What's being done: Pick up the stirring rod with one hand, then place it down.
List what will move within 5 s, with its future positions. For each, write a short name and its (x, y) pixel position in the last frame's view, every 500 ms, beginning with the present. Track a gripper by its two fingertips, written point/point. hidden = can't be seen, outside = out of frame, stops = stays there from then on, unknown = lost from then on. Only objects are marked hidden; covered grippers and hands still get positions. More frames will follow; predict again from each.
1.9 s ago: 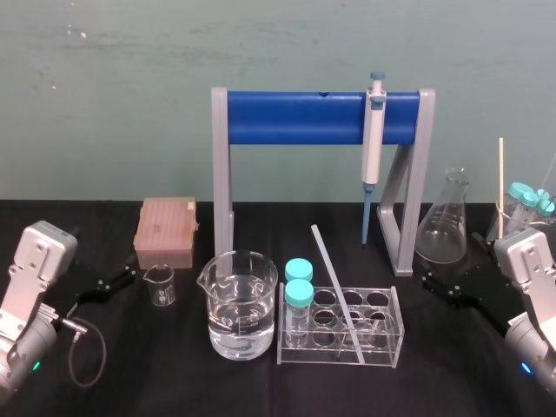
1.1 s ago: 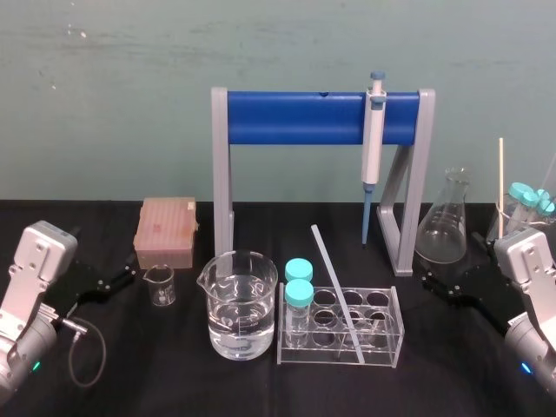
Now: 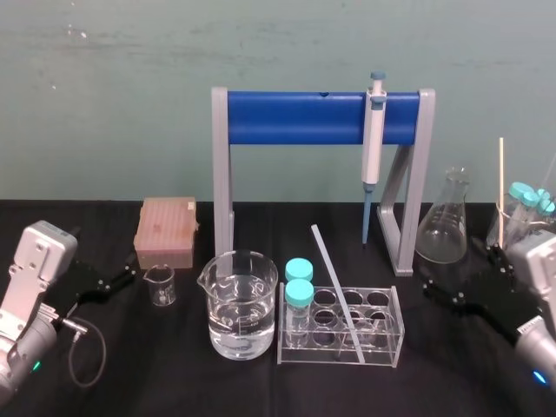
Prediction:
white stirring rod: (338, 295) (338, 295) (338, 295) (338, 295) (338, 295) (338, 295) (338, 295) (338, 291) (348, 279) (365, 251) (379, 197)
robot's right gripper: (421, 267)/(468, 241) (390, 291)/(428, 259) (343, 292)/(377, 258) (309, 267)/(345, 241) (293, 265)/(329, 239) (294, 263)/(327, 239) (302, 257)/(320, 244) (313, 253)/(316, 250) (326, 245)/(329, 242) (352, 204)/(356, 201) (369, 149)/(373, 146)

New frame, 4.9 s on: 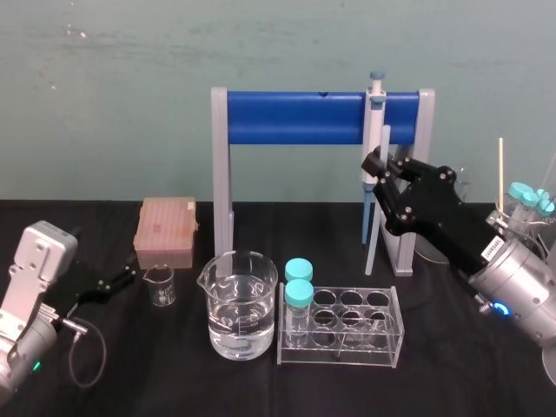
white stirring rod: (378, 200) (386, 185) (384, 187) (381, 188) (378, 189) (376, 191) (375, 193) (367, 224) (356, 251) (349, 260) (343, 270)
robot's right gripper: (367, 154)/(371, 151) (375, 139)/(380, 135) (374, 140)/(378, 137) (370, 141)/(374, 138) (367, 141)/(371, 138) (365, 145)/(369, 142) (363, 147)/(368, 144) (352, 173)/(356, 170) (341, 213)/(344, 210) (332, 214)/(335, 211) (326, 228)/(330, 225)

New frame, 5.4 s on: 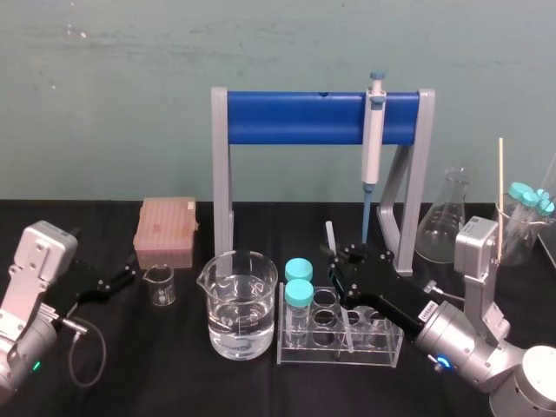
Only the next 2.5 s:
robot's right gripper: (319, 246)/(322, 243) (320, 249)/(323, 246) (313, 251)/(325, 241) (303, 258)/(332, 233) (384, 204)/(428, 181) (461, 252)/(510, 245)

